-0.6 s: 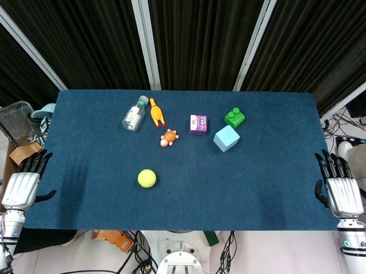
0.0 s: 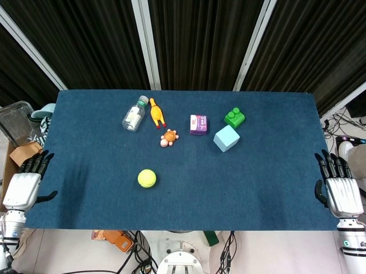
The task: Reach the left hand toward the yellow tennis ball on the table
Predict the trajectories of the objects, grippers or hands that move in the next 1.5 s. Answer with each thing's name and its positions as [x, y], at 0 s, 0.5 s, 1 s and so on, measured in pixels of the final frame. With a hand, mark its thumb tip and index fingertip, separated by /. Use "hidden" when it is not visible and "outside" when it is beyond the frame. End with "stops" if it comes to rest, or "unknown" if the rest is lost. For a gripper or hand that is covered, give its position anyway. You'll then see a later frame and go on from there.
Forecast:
left robot hand: [57, 192]/[54, 154] [92, 198]/[95, 161] [126, 199]/[136, 164] [144, 200]/[157, 167]

